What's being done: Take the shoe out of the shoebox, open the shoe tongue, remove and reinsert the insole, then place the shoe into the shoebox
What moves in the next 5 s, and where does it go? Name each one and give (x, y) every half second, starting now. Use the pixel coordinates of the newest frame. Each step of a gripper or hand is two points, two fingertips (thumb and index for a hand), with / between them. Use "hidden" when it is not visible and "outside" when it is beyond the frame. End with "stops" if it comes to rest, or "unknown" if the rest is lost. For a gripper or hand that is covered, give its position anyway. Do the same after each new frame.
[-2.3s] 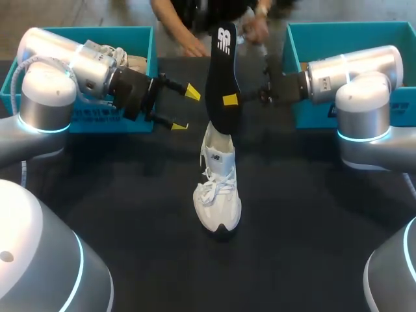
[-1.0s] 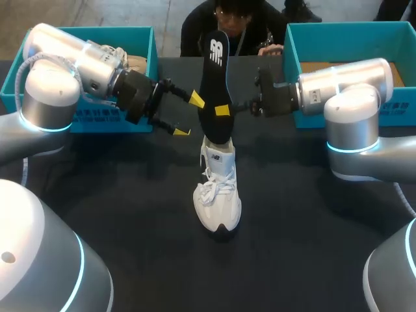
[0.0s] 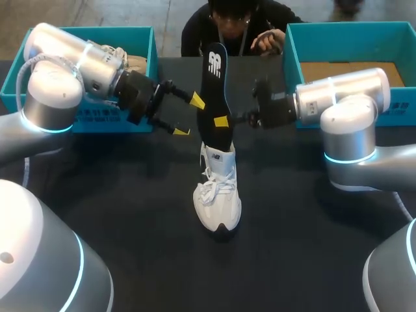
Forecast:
black insole with white logo: (215, 101) (215, 105) (214, 111) (215, 112) (215, 113) (216, 117) (217, 120) (216, 118) (215, 117) (215, 118) (216, 121)
robot's right gripper: (215, 123)/(215, 122) (216, 126)/(216, 126) (215, 133)/(215, 133) (216, 135)/(216, 135) (216, 135)/(217, 135) (217, 140)/(217, 140) (218, 142)/(218, 141) (217, 141)/(218, 137) (214, 134)/(214, 130) (214, 135)/(214, 134) (214, 139)/(214, 139)

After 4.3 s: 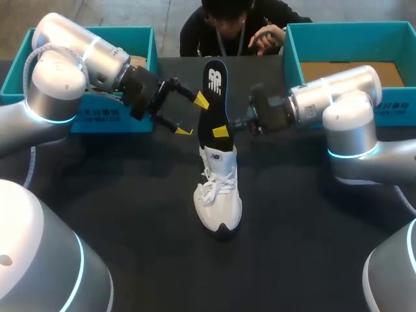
black insole with white logo: (215, 116) (216, 120) (216, 123) (217, 125) (217, 125) (217, 125) (218, 129) (218, 135) (218, 136) (218, 136) (219, 140)
robot's left gripper: (206, 108)/(192, 131) (206, 107)/(191, 130) (205, 109)/(190, 131) (205, 109)/(190, 132) (204, 111)/(189, 134) (205, 112)/(190, 134) (205, 112)/(190, 135) (205, 113)/(190, 136) (205, 114)/(190, 136) (203, 115)/(188, 137) (203, 116)/(188, 139)
robot's right gripper: (214, 133)/(214, 133) (214, 137)/(214, 137) (214, 142)/(214, 142) (215, 145)/(215, 145) (213, 145)/(213, 143) (211, 140)/(211, 137) (213, 141)/(212, 141) (212, 149)/(212, 148) (212, 143)/(211, 140) (214, 143)/(214, 143) (214, 154)/(214, 154)

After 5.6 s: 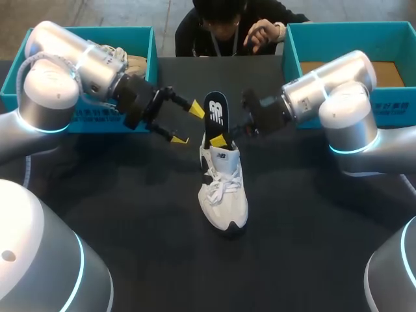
black insole with white logo: (219, 145) (219, 149) (219, 155) (220, 157) (220, 161) (220, 168) (221, 169) (221, 174) (222, 178) stops
hand on the right: (249, 36)/(244, 45) (249, 36)/(245, 45) (253, 37)/(248, 46) (259, 42)/(255, 50) (261, 50)/(255, 55) (251, 53)/(246, 55) (239, 50)/(235, 54) (239, 50)/(235, 54) outside (253, 44)/(247, 53) (251, 44)/(246, 53)
robot's right gripper: (212, 145)/(212, 142) (218, 141)/(218, 140) (217, 153)/(217, 152) (215, 145)/(216, 142) (217, 142)/(217, 141) (214, 152)/(215, 151) (215, 141)/(216, 137) (216, 146)/(216, 145) (214, 150)/(214, 147) (214, 140)/(215, 136) (210, 143)/(210, 143)

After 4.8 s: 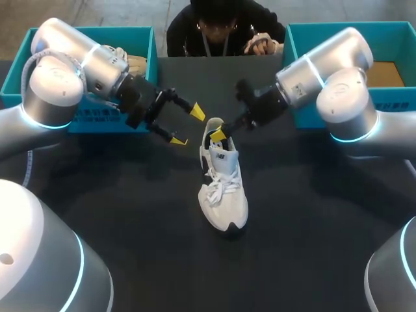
robot's left gripper: (202, 119)/(186, 141) (203, 120)/(187, 142) (202, 121)/(187, 142) (202, 122)/(187, 143) (202, 118)/(186, 140) (198, 111)/(181, 133) (188, 102)/(172, 124) (186, 100)/(170, 121) (174, 78)/(157, 99) (160, 65)/(143, 86) (135, 48)/(118, 69)
robot's right gripper: (212, 139)/(212, 139) (208, 144)/(209, 143) (206, 140)/(207, 136) (204, 131)/(206, 125) (208, 119)/(208, 118) (220, 120)/(220, 120) (226, 124)/(226, 124) (224, 122)/(224, 122) (225, 121)/(225, 121) (222, 131)/(222, 131) (212, 138)/(212, 138)

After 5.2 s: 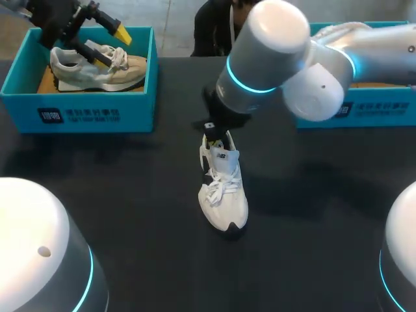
robot's left gripper: (128, 43)/(111, 64) (114, 35)/(100, 57) (112, 36)/(98, 58) stops
robot's right gripper: (210, 142)/(210, 142) (206, 147)/(206, 147) (211, 145)/(211, 145) (219, 149)/(219, 149) (220, 157)/(220, 157) (219, 161)/(219, 161) (219, 148)/(219, 148) (218, 151)/(218, 151) (219, 146)/(219, 146) stops

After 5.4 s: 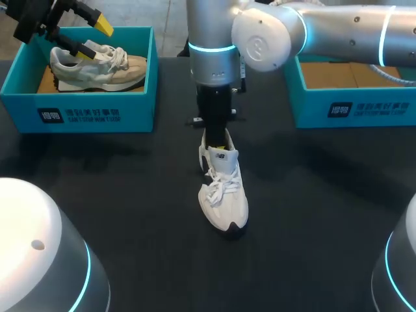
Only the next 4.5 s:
robot's right gripper: (215, 156)/(215, 156) (219, 155)/(219, 155) (209, 159)/(230, 156) (206, 162)/(239, 158) (206, 161)/(240, 156) (197, 168)/(233, 165) (201, 179)/(231, 178) (215, 180)/(228, 180) (221, 163)/(234, 161) (217, 157)/(232, 155)

